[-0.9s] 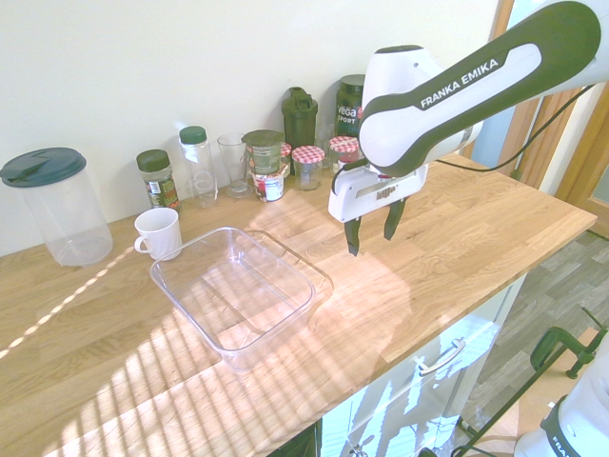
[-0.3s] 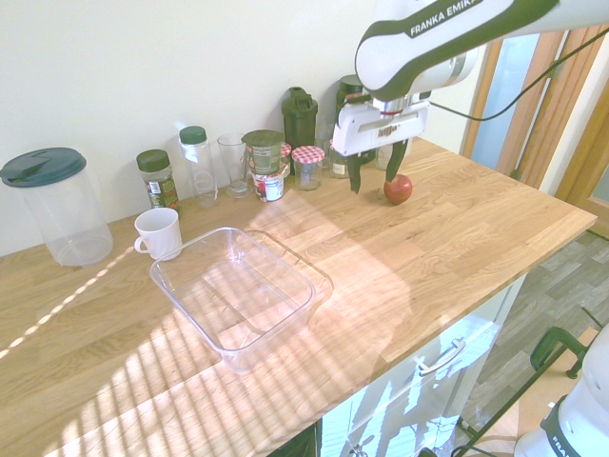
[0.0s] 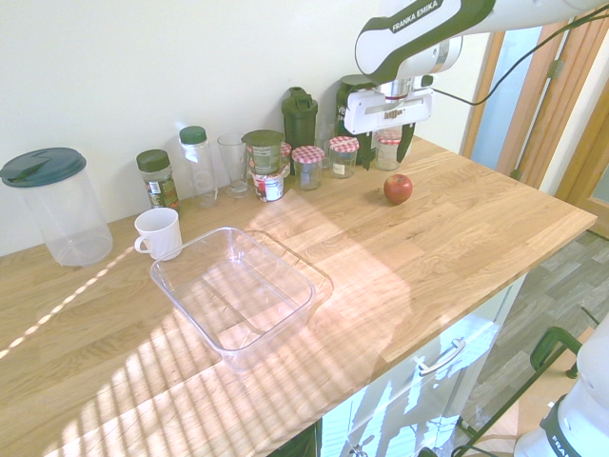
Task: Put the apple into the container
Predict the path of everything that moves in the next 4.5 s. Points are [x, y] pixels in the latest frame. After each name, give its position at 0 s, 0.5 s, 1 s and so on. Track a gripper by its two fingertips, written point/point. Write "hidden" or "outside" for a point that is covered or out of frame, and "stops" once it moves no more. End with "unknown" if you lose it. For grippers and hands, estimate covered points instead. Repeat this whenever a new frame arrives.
red apple: [398, 189] [398, 189] [398, 189] [399, 189] [372, 173] [313, 201] [268, 252] [249, 276] [242, 281] [235, 286]
robot gripper: [366, 169]/[400, 161] [381, 177]/[414, 169] [384, 189]/[415, 182] [386, 198]/[414, 192] [357, 186]/[386, 178] [299, 219]/[327, 201] [255, 274]/[282, 247] [235, 295]/[263, 266] [225, 295]/[256, 266] [216, 295]/[250, 266]

